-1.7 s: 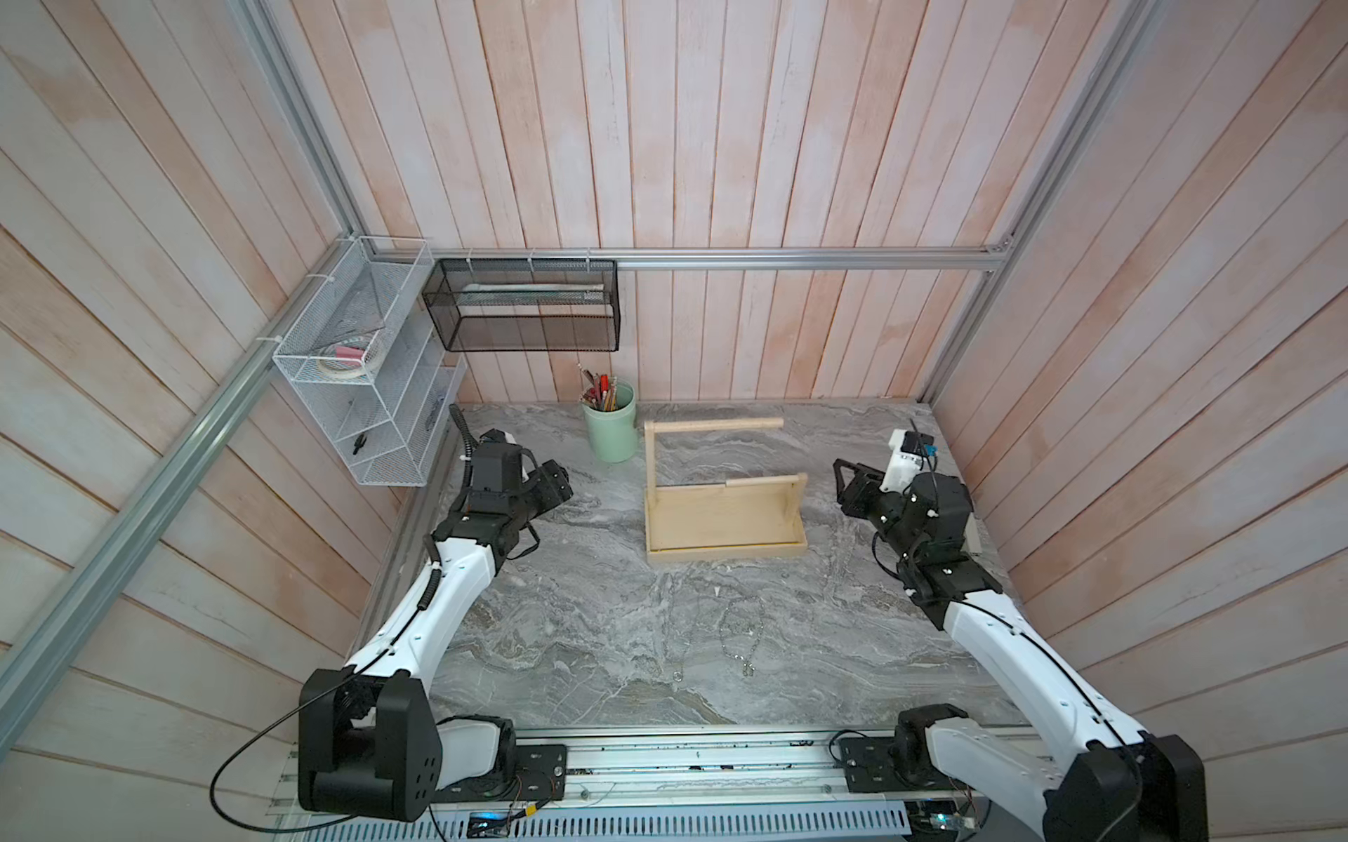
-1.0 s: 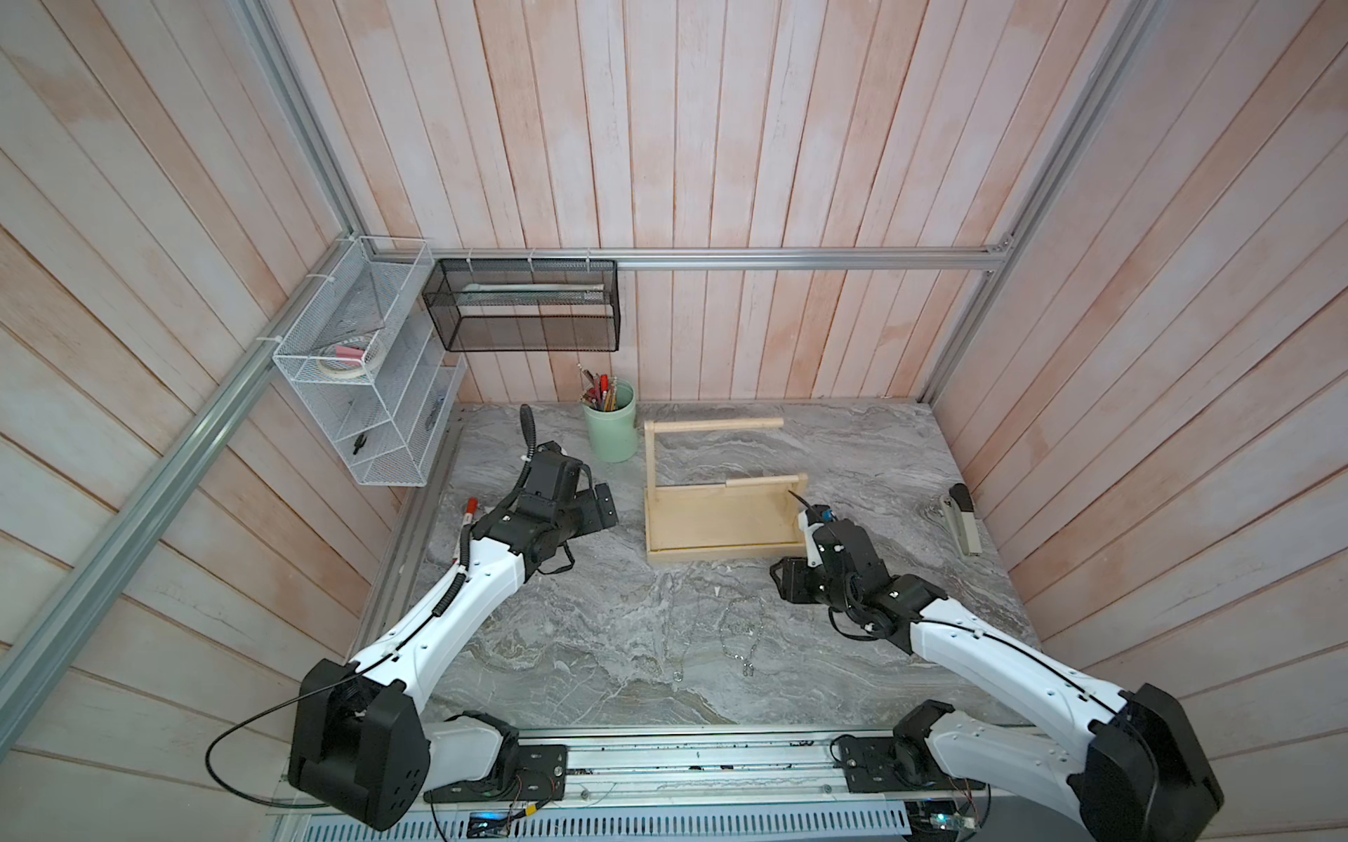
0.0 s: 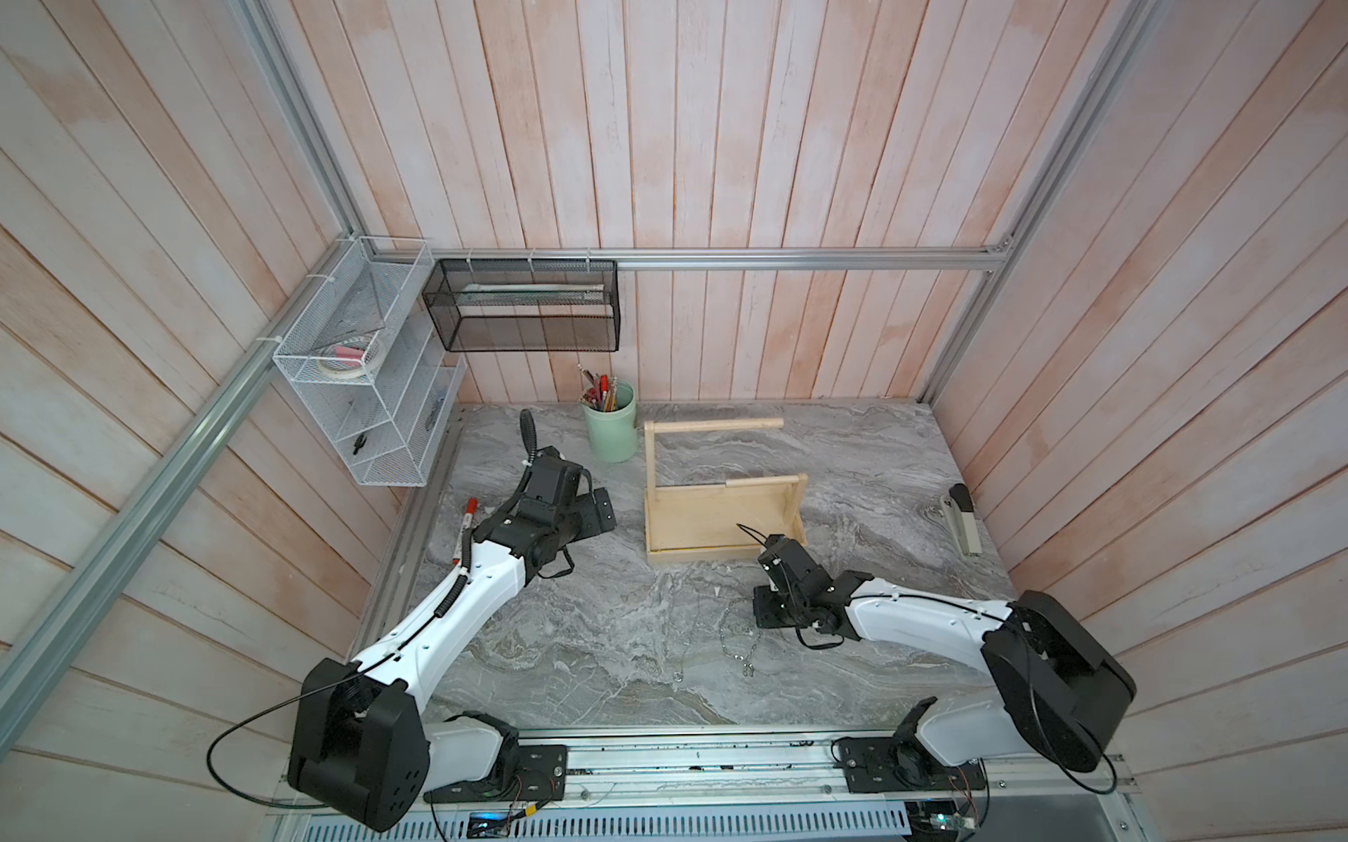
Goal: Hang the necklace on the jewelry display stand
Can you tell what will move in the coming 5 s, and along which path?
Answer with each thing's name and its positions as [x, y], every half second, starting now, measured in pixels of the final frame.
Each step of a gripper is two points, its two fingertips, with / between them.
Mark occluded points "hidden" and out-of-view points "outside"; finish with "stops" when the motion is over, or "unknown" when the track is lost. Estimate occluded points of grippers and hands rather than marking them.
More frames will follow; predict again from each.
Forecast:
thin dark chain necklace: [739, 627] [738, 613] [737, 599] [727, 560] [718, 531] [718, 533] [718, 533] [718, 533] hidden hidden hidden
robot's left gripper: [557, 520]/[608, 506] [557, 521]/[608, 507] [563, 514]/[613, 502] [619, 505]/[665, 505] [634, 479]/[681, 485] [607, 494]/[657, 494] [605, 502]/[653, 500] [602, 500]/[650, 497] stops
robot's right gripper: [756, 608]/[767, 607] [760, 605]/[760, 605] [751, 578]/[752, 577] [740, 488]/[740, 488] [731, 494]/[749, 490] [697, 507]/[719, 501] [700, 521]/[725, 517] [697, 520]/[722, 517] [701, 527]/[726, 522] [703, 536]/[729, 533] [702, 531]/[719, 530]

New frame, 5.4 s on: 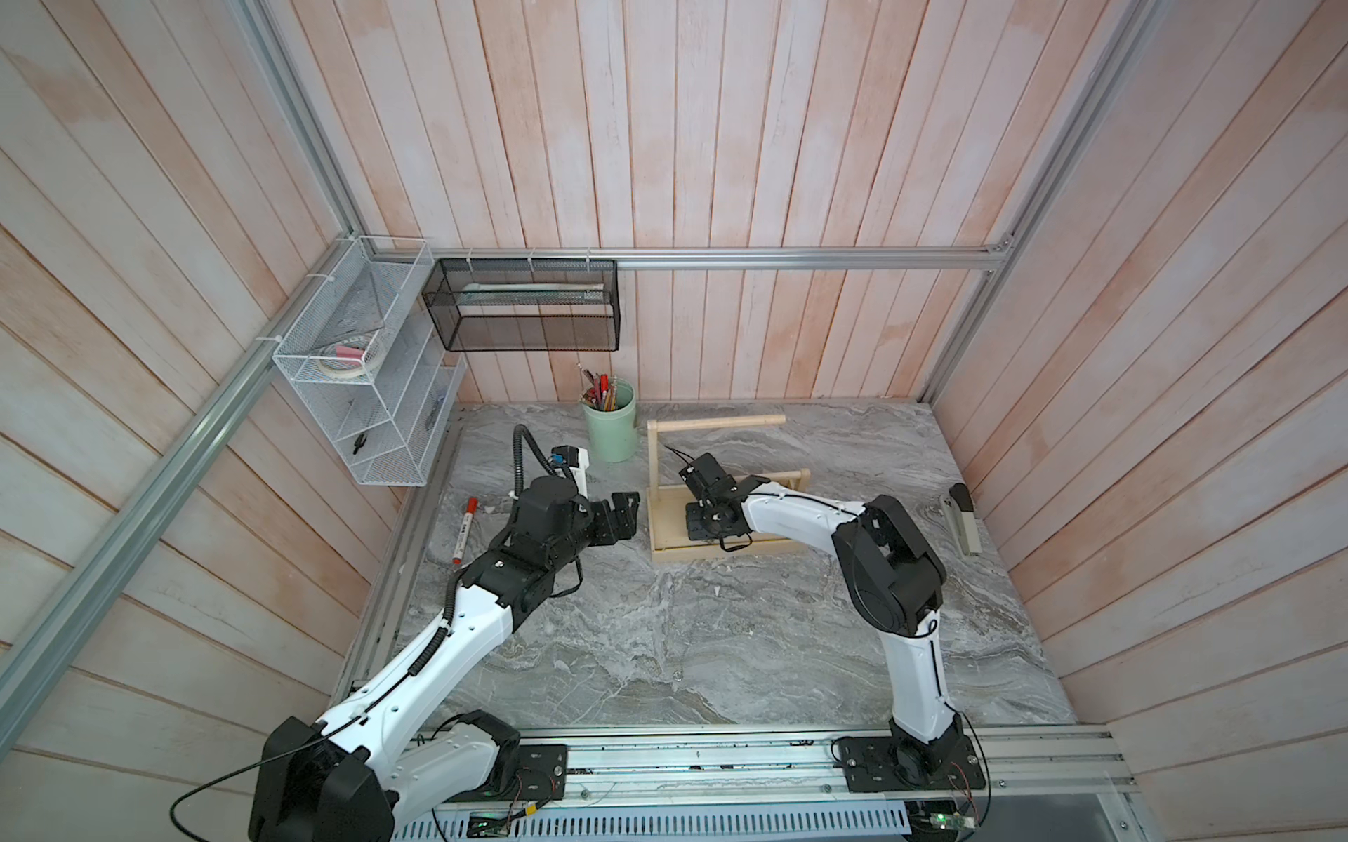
thin dark chain necklace: hidden hidden [702, 525] [708, 505] [717, 486] [724, 481] [723, 475] [724, 463] [717, 461] [711, 451] [741, 445]
robot's left gripper: [590, 502]/[638, 498] [589, 501]/[636, 496] [590, 502]/[637, 498] [617, 504]/[659, 505] [670, 477]/[710, 488] [691, 465]/[731, 478] [712, 460]/[724, 465] [717, 460]/[717, 460] [714, 445]/[714, 445] [722, 409]/[723, 410] [765, 394]/[766, 395]
robot's right gripper: [703, 526]/[704, 526] [701, 521]/[702, 520] [702, 507]/[703, 507] [711, 464]/[712, 463] [720, 442]/[721, 442] [727, 442]/[728, 441] [725, 443]/[726, 443] [738, 444]/[739, 444] [735, 439]/[744, 440] [755, 443]/[772, 443] [792, 426]/[815, 427]

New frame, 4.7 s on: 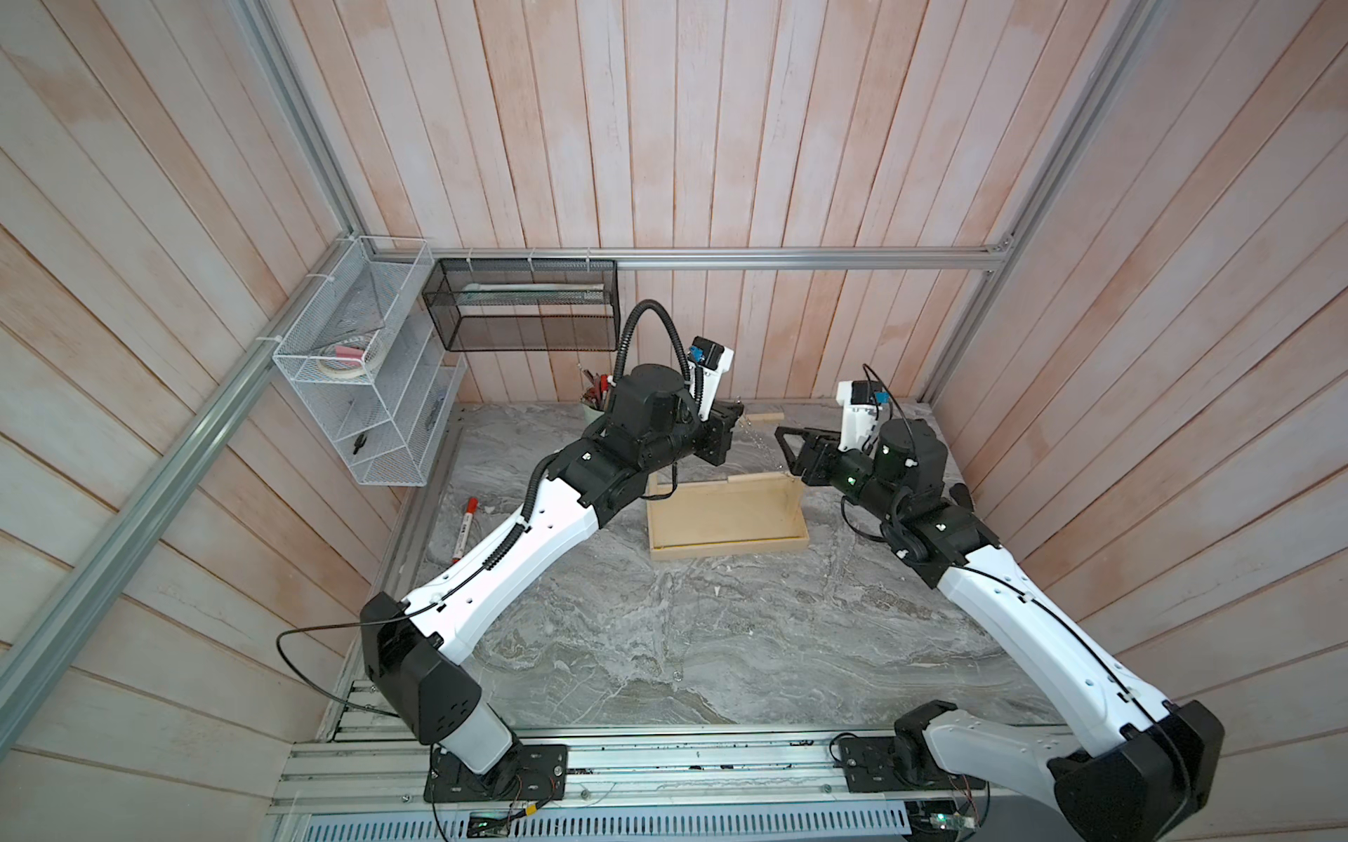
thin dark chain necklace: [722, 448] [757, 442] [775, 439] stops
robot's left gripper: [740, 409]/[741, 410] [784, 380]/[785, 380] [795, 383]/[796, 383] [794, 382]/[795, 382] [785, 397]/[786, 397] [776, 397]/[777, 398] [787, 387]/[787, 387] [797, 399]/[798, 399] [796, 409]/[796, 409] [789, 405]/[790, 406] [783, 400]/[784, 400]
robot's right gripper: [777, 431]/[800, 432] [820, 417]/[844, 419] [859, 425]/[880, 433] [854, 433]/[875, 441] [851, 439]/[872, 448] [849, 442]/[869, 450] [848, 447]/[867, 455] stops

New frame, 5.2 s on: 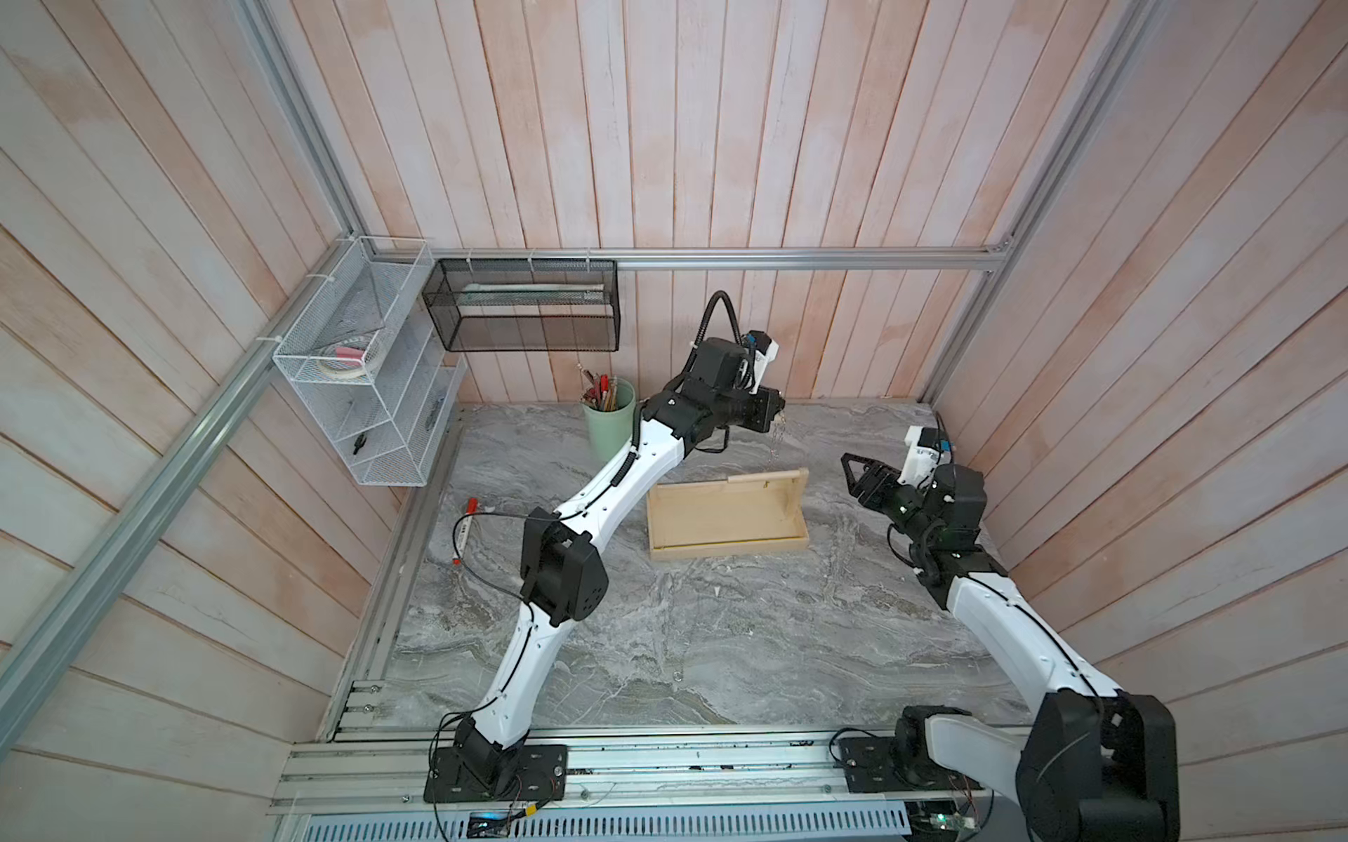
thin dark chain necklace: [773, 446] [765, 446] [737, 448] [696, 451] [682, 453] stops
robot's left gripper: [782, 403]/[783, 403] [777, 407]/[777, 407] [747, 409]/[748, 409] [693, 418]/[694, 418] [679, 420]/[682, 420] [659, 409]/[692, 414] [583, 496]/[630, 495] [564, 516]/[611, 510] stops
robot's right gripper: [845, 456]/[865, 465] [845, 457]/[865, 465] [844, 457]/[864, 465] [841, 453]/[861, 460] [827, 449]/[848, 455] [806, 450]/[829, 453] [713, 560]/[738, 555] [670, 588]/[691, 583] [666, 595]/[680, 591] [657, 592]/[665, 590] [654, 596]/[665, 592]

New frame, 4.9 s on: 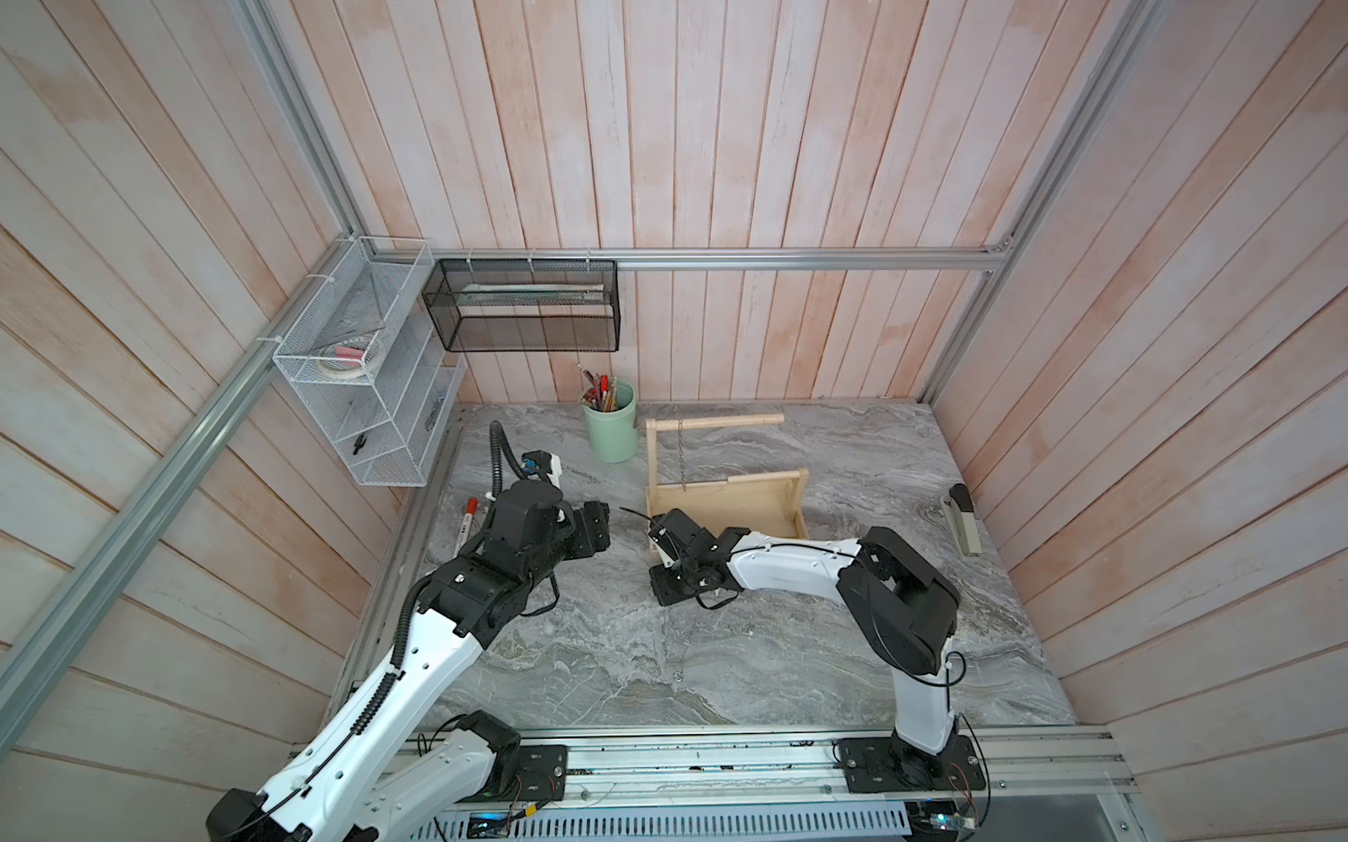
thin silver chain necklace: [672, 640] [672, 640] [672, 640] [673, 641] [679, 640] [684, 619] [686, 585] [690, 564] [692, 555] stops
robot's left gripper: [560, 515]/[607, 509] [560, 514]/[607, 507] [561, 512]/[608, 505] [561, 514]/[608, 507] [563, 512]/[609, 506] [578, 520]/[621, 515] [617, 527]/[655, 528] [650, 514]/[687, 522] [658, 509]/[695, 519] [662, 500]/[699, 510] [668, 494]/[705, 504]
robot's right gripper: [658, 594]/[665, 592] [659, 596]/[665, 594] [658, 600]/[666, 597] [667, 601]/[668, 600] [711, 611]/[711, 611] [702, 571]/[702, 571] [695, 530]/[695, 530] [696, 500]/[696, 499] [698, 493]/[699, 493] stops

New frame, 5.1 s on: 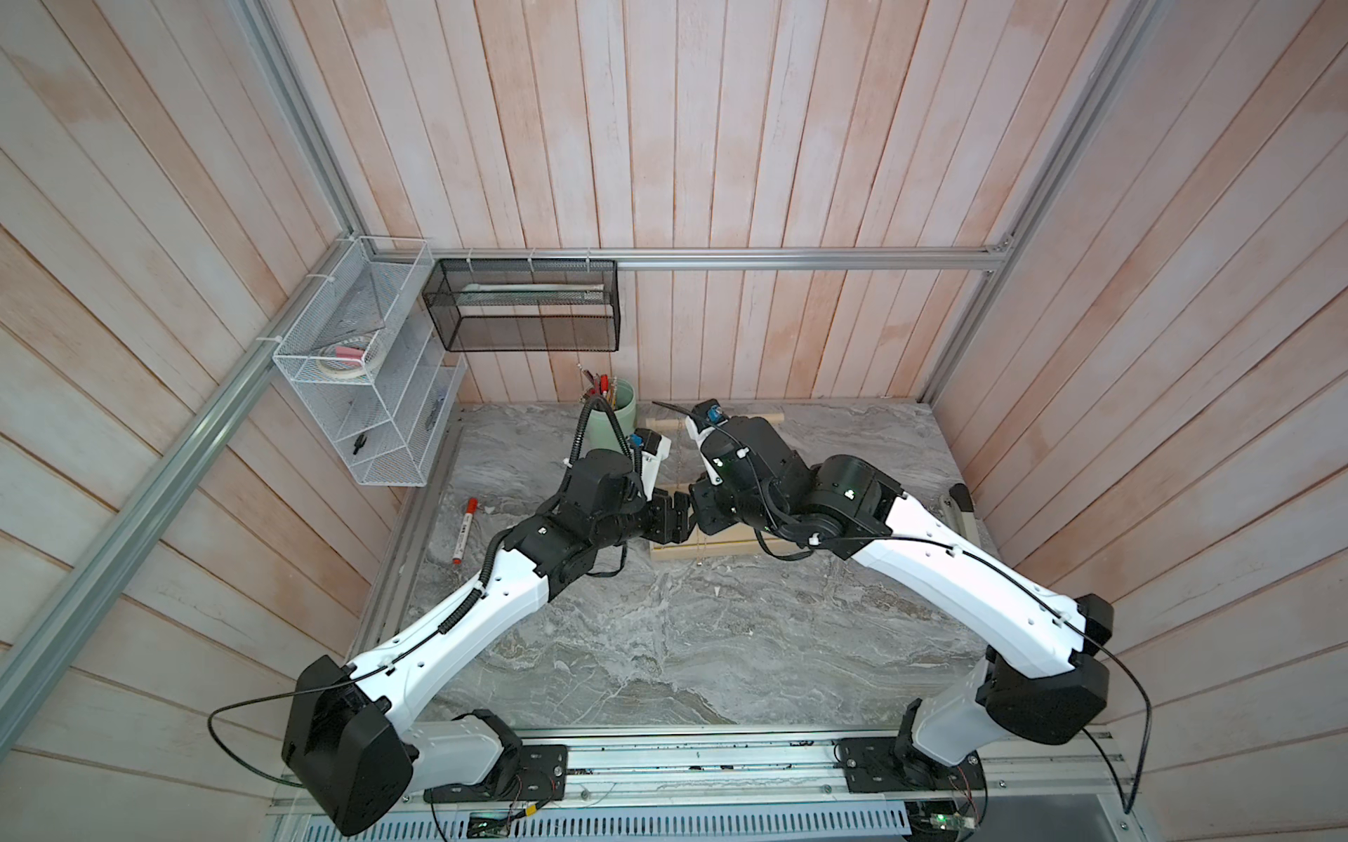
thin silver chain necklace: [697, 547] [699, 542] [708, 512] [739, 460] [771, 432] [785, 428] [782, 429] [767, 432] [745, 435] [732, 441] [718, 453]
robot's left gripper: [670, 495]/[706, 505] [700, 494]/[701, 494] [713, 459]/[714, 459] [745, 404]/[746, 405] [774, 378]/[775, 378] [786, 391]/[787, 391] [787, 388]/[787, 388] [759, 402]/[760, 402] [743, 391]/[743, 391] [735, 398]/[735, 398] [733, 406]/[733, 406]
robot's right gripper: [699, 484]/[700, 484] [701, 480]/[702, 480] [729, 461]/[730, 461] [760, 399]/[760, 399] [792, 375]/[793, 375] [806, 378]/[807, 378] [798, 378]/[799, 378] [779, 386]/[779, 386] [757, 379]/[757, 379] [744, 391]/[750, 390] [766, 386]/[779, 384]

